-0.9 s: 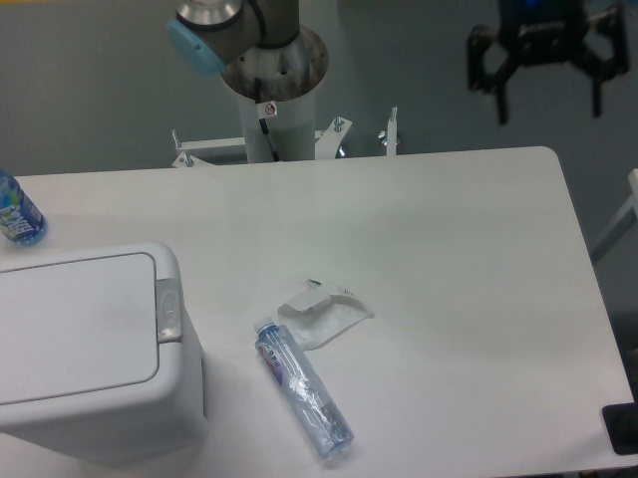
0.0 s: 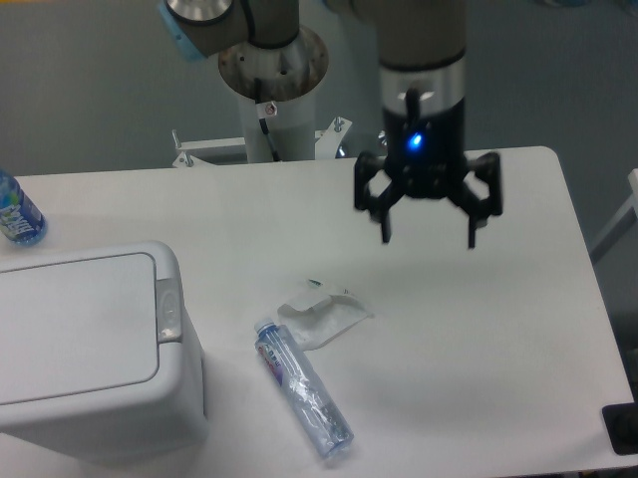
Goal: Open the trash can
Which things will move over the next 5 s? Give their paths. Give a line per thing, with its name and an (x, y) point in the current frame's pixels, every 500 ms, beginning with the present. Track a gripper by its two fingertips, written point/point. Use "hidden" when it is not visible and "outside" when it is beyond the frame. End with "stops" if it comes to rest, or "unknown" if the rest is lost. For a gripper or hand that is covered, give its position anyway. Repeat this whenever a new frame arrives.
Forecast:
white trash can lid: (76, 327) (76, 327) (76, 327) (76, 327) (76, 327) (76, 327) (76, 327) (76, 327) (62, 328) (38, 330) (14, 333)
gripper: (471, 242)/(392, 239) (423, 285)/(344, 289) (405, 304)/(328, 314) (383, 317)/(311, 329) (344, 324)/(271, 333) (306, 314)/(231, 319) (274, 301)/(197, 302) (265, 304)/(187, 304) (261, 304)/(183, 305) (257, 308)/(180, 308) (257, 309)/(180, 309)

